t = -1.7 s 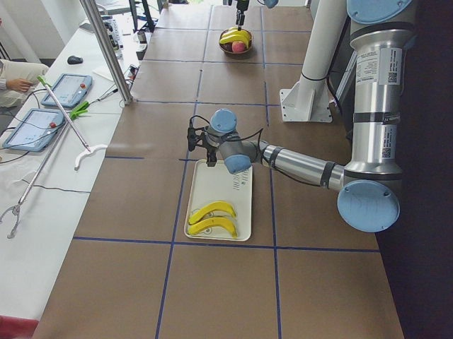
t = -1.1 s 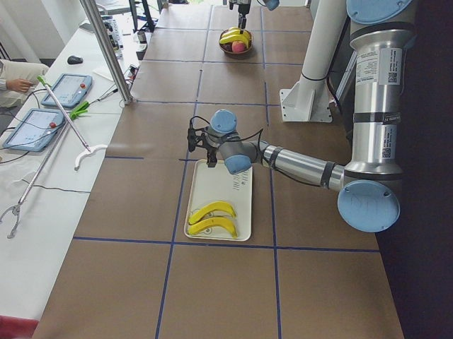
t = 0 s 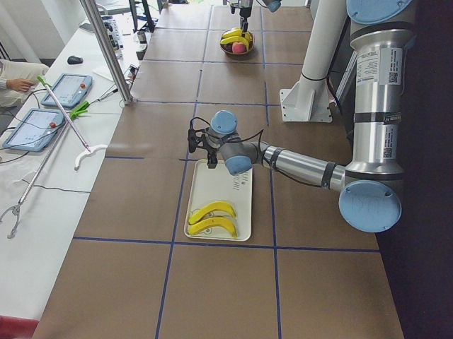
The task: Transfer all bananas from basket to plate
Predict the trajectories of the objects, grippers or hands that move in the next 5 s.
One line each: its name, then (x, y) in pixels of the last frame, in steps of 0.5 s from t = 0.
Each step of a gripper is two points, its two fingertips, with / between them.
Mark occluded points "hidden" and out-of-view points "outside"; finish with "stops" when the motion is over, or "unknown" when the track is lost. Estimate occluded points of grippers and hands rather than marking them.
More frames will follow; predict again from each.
yellow banana: (236, 33) (235, 33) (235, 31) (235, 28) (229, 37) (225, 47) (229, 56) (233, 63) (232, 66) stops
robot's left gripper: (209, 164)/(208, 145) (209, 164)/(208, 145) (209, 164)/(208, 145) (209, 160)/(207, 141) (208, 135)/(206, 116) (217, 108)/(213, 90) (219, 93)/(215, 75) (221, 81)/(216, 63) (223, 77)/(218, 59) stops
robot's right gripper: (242, 36)/(241, 31) (242, 36)/(241, 33) (242, 33)/(240, 31) (238, 29)/(237, 27) (231, 35)/(230, 34) (229, 48)/(228, 48) (234, 59)/(233, 60) (236, 68)/(234, 69) stops

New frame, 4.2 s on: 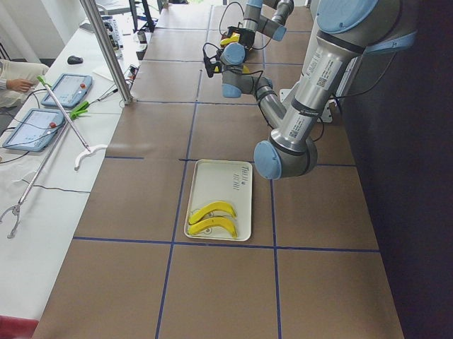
yellow banana: (232, 68) (232, 68) (232, 68) (233, 68) (233, 68) (232, 69) (232, 72) (230, 91) (228, 110) (226, 129) (219, 147)
robot's left gripper: (223, 77)/(218, 60) (224, 76)/(220, 63) (226, 76)/(222, 62) (227, 74)/(224, 63) (226, 72)/(224, 66) (226, 72)/(224, 66) (225, 76)/(223, 69) (221, 86)/(218, 81) (219, 105)/(216, 100) (218, 135)/(214, 130) (211, 157)/(206, 152)
robot's right gripper: (237, 69)/(236, 70) (237, 69)/(236, 70) (238, 69)/(236, 70) (238, 69)/(236, 70) (237, 70)/(236, 71) (238, 67)/(236, 70) (237, 64)/(235, 66) (232, 49)/(231, 52) (229, 40)/(229, 41) (232, 39)/(232, 37) (232, 35)/(230, 30)

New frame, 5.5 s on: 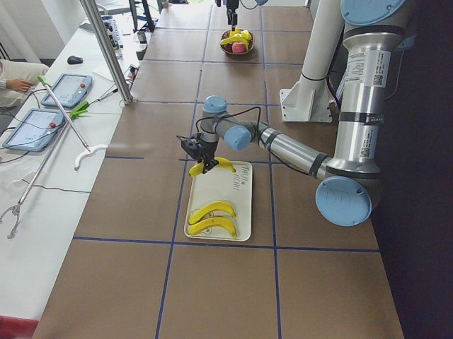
yellow banana: (212, 165) (212, 180) (212, 195) stops
robot's left gripper: (204, 175)/(200, 170) (205, 193)/(200, 188) (204, 203)/(200, 198) (206, 198)/(194, 184) (206, 163)/(194, 145) (211, 143)/(202, 124) stops
robot's right gripper: (232, 30)/(229, 24) (232, 29)/(229, 23) (232, 29)/(229, 23) (232, 29)/(229, 23) (233, 29)/(229, 22) (235, 29)/(231, 24) (235, 34)/(232, 30) (237, 37)/(234, 33) (238, 36)/(234, 33) (234, 36)/(229, 32) (230, 38)/(227, 35)

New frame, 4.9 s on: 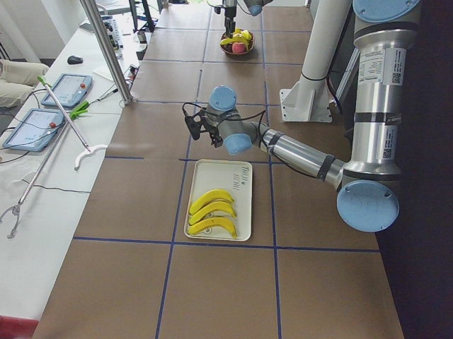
yellow banana: (235, 40) (235, 40) (235, 40) (235, 39) (236, 35) (236, 32) (230, 36) (226, 43) (228, 55) (231, 66) (231, 68)
robot's left gripper: (213, 143)/(204, 125) (213, 143)/(204, 125) (213, 144)/(204, 125) (213, 144)/(204, 125) (213, 144)/(204, 125) (215, 139)/(207, 121) (216, 123)/(211, 103) (219, 97)/(216, 78) (222, 83)/(219, 64) (221, 77)/(217, 60) (221, 77)/(217, 62)
robot's right gripper: (230, 38)/(227, 35) (232, 40)/(228, 37) (234, 41)/(231, 38) (234, 42)/(232, 40) (235, 40)/(233, 38) (234, 31)/(233, 30) (227, 29)/(226, 29) (222, 41)/(221, 41) (223, 55)/(222, 55) (228, 67)/(227, 66) (229, 70)/(228, 69)

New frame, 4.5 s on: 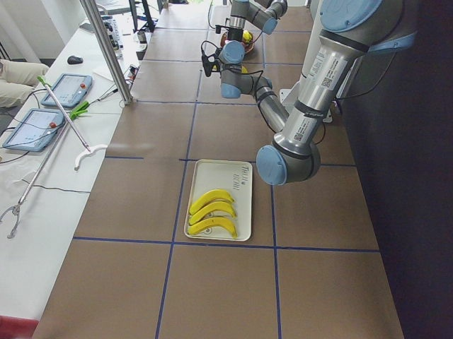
yellow banana: (231, 66) (231, 68) (232, 69) (232, 70) (232, 70) (232, 70) (232, 70) (230, 83) (226, 99) (224, 118) (224, 144)
robot's left gripper: (221, 77)/(217, 60) (221, 77)/(218, 62) (224, 78)/(220, 64) (225, 79)/(221, 66) (225, 78)/(222, 66) (224, 76)/(223, 70) (224, 77)/(222, 70) (221, 80)/(219, 74) (214, 97)/(211, 91) (211, 123)/(208, 118) (213, 153)/(209, 148)
robot's right gripper: (228, 67)/(227, 66) (229, 70)/(228, 69) (231, 72)/(230, 71) (232, 73)/(231, 72) (232, 73)/(231, 72) (232, 72)/(231, 71) (233, 70)/(231, 69) (235, 61)/(232, 60) (231, 44)/(230, 44) (228, 40)/(227, 38) (228, 34)/(225, 28)

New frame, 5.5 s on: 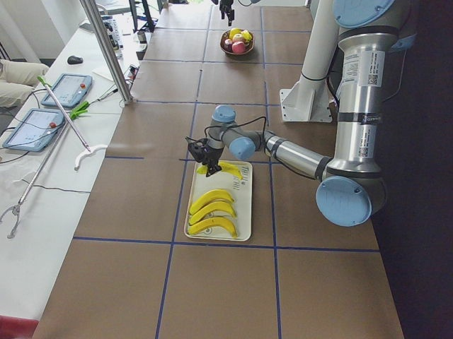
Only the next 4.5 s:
yellow banana: (220, 169) (208, 180) (202, 187) (201, 188) hidden hidden hidden hidden hidden hidden
robot's left gripper: (208, 175)/(204, 170) (197, 190)/(193, 185) (198, 194)/(189, 179) (196, 200)/(189, 181) (194, 221)/(196, 199) (197, 241)/(206, 218) (209, 246)/(215, 221) (211, 249)/(216, 224) stops
robot's right gripper: (229, 25)/(223, 19) (229, 24)/(223, 18) (229, 24)/(223, 18) (229, 23)/(223, 17) (230, 15)/(225, 9) (230, 8)/(225, 2) (233, 4)/outside (237, 5)/outside stops

